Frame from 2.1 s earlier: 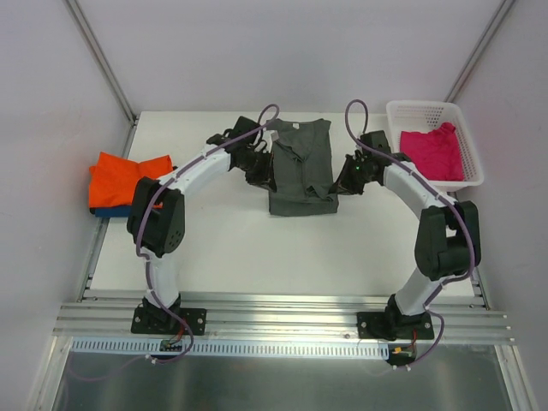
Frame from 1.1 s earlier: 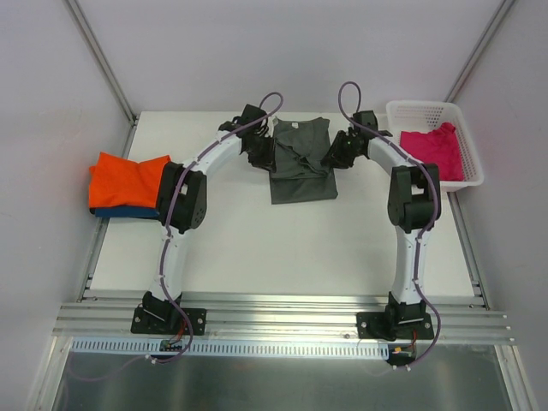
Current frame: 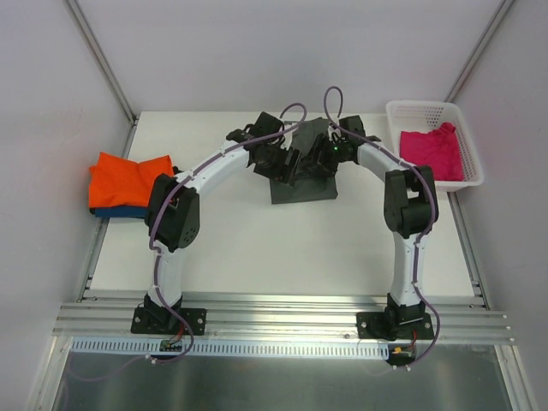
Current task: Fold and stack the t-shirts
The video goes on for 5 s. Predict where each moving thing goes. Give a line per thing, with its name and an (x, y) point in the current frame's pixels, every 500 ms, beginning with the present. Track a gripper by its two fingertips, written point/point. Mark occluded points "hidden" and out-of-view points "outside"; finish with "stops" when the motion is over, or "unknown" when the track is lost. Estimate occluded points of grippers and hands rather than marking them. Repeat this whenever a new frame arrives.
dark grey t-shirt: (302, 162) (301, 158) (302, 155) (303, 155) (304, 155) (304, 154) (304, 153) (305, 152) (305, 151) (306, 151) (306, 155)
robot's left gripper: (274, 178)/(293, 184) (264, 176)/(285, 184) (262, 184)/(282, 194) (264, 175)/(285, 186) (267, 166)/(289, 177) (266, 167)/(287, 178) (262, 170)/(283, 182) (257, 166)/(278, 178) (258, 163)/(280, 175) (256, 155)/(278, 167) (247, 149)/(270, 158)
robot's right gripper: (301, 167)/(311, 174) (297, 161)/(307, 168) (298, 119)/(309, 124) (308, 147)/(319, 153) (310, 161)/(322, 166) (311, 164)/(323, 169) (308, 143)/(321, 147) (307, 122)/(318, 129) (329, 134)/(340, 143) (313, 152)/(324, 161) (318, 171)/(331, 179)

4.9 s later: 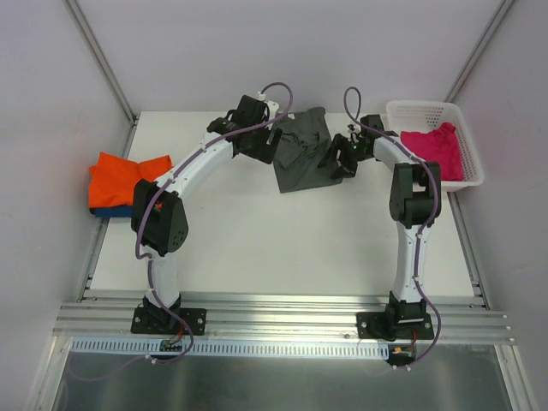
dark grey t-shirt: (305, 152) (312, 175) (312, 177) (314, 176) stops
robot's left gripper: (247, 149)/(270, 158) (272, 165)/(292, 169) (286, 197)/(303, 193) (290, 198)/(307, 193) (288, 176)/(305, 173) (286, 179)/(303, 176) (291, 179)/(308, 176) (294, 187)/(310, 185) (297, 184)/(307, 182) (297, 184)/(308, 182) (299, 179)/(299, 179)
robot's right gripper: (319, 168)/(331, 177) (320, 199)/(334, 208) stops

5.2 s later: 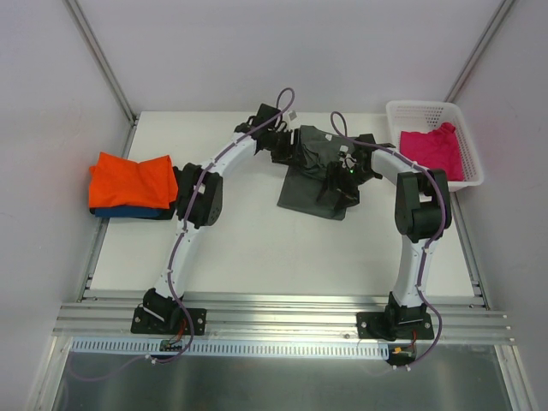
dark grey t-shirt: (318, 174) (318, 174) (318, 174) (320, 167) (322, 161) (324, 154) (324, 154) (324, 154) (321, 157) (312, 167) (305, 172)
robot's left gripper: (294, 164)/(307, 163) (290, 156)/(309, 156) (289, 166)/(300, 166) (286, 170)/(297, 172) (282, 166)/(293, 169) (273, 168)/(285, 171) (277, 169)/(289, 174) (287, 164)/(298, 168) (294, 177)/(304, 179) (287, 191)/(297, 192) (275, 202)/(286, 203)
robot's right gripper: (318, 201)/(334, 209) (318, 201)/(334, 209) (317, 170)/(331, 179) (309, 171)/(322, 181) (305, 175)/(319, 185) (311, 143)/(324, 151) (315, 128)/(328, 137) (314, 151)/(327, 162) (316, 159)/(329, 169) (315, 159)/(329, 170) (303, 159)/(316, 170)

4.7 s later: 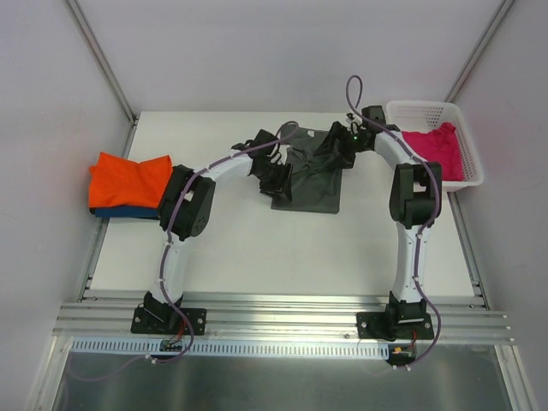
dark grey t-shirt: (309, 170) (304, 173) (302, 173) (300, 172) (296, 170) (295, 170) (295, 170) stops
robot's left gripper: (280, 199)/(291, 200) (274, 202)/(285, 203) (273, 202)/(285, 203) (272, 202)/(284, 204) (273, 203)/(284, 204) (274, 205)/(286, 207) (273, 205)/(285, 207) (280, 172)/(293, 175) (277, 180)/(289, 182) (276, 186)/(289, 187) (275, 184)/(287, 185)
robot's right gripper: (314, 155)/(327, 166) (301, 161)/(315, 172) (292, 165)/(306, 175) (289, 173)/(303, 184) (281, 157)/(295, 167) (281, 134)/(294, 144) (296, 140)/(310, 150) (299, 169)/(313, 181) (299, 177)/(313, 190) stops

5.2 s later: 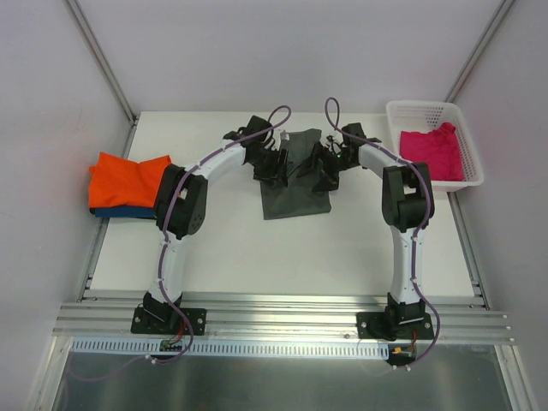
robot's left gripper: (274, 184)/(287, 185) (274, 189)/(287, 190) (275, 177)/(289, 178) (276, 152)/(289, 153) (258, 148)/(280, 151) (244, 184)/(265, 185) (249, 212)/(266, 209) (262, 210)/(275, 207) (267, 212)/(275, 209) (272, 212)/(273, 212) (271, 205)/(272, 205)
robot's right gripper: (297, 177)/(312, 190) (297, 177)/(312, 190) (298, 180)/(313, 191) (300, 184)/(316, 194) (302, 186)/(319, 195) (332, 183)/(347, 194) (325, 208)/(337, 222) (321, 210)/(332, 222) (324, 215)/(330, 221) (326, 215)/(326, 215) (331, 208)/(331, 208)

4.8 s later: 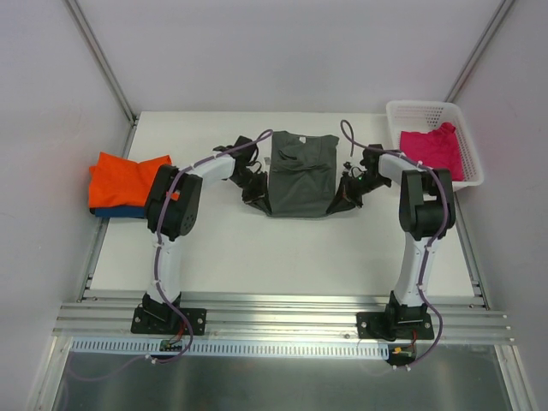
robot's left gripper: (271, 212)/(271, 211) (270, 196)/(271, 196) (269, 181)/(269, 181) (274, 160)/(275, 160) (279, 150)/(280, 150) (289, 144)/(290, 144) (269, 131)/(293, 139) (272, 127)/(290, 133) (289, 161)/(303, 167) (290, 168)/(304, 174) (290, 147)/(302, 152)
robot's right gripper: (328, 212)/(328, 212) (332, 200)/(332, 200) (332, 188)/(332, 188) (330, 167)/(330, 167) (329, 165)/(329, 165) (332, 161)/(332, 161) (336, 156)/(351, 162) (316, 145)/(326, 151) (306, 153)/(314, 162) (314, 143)/(320, 153) (314, 143)/(320, 153)

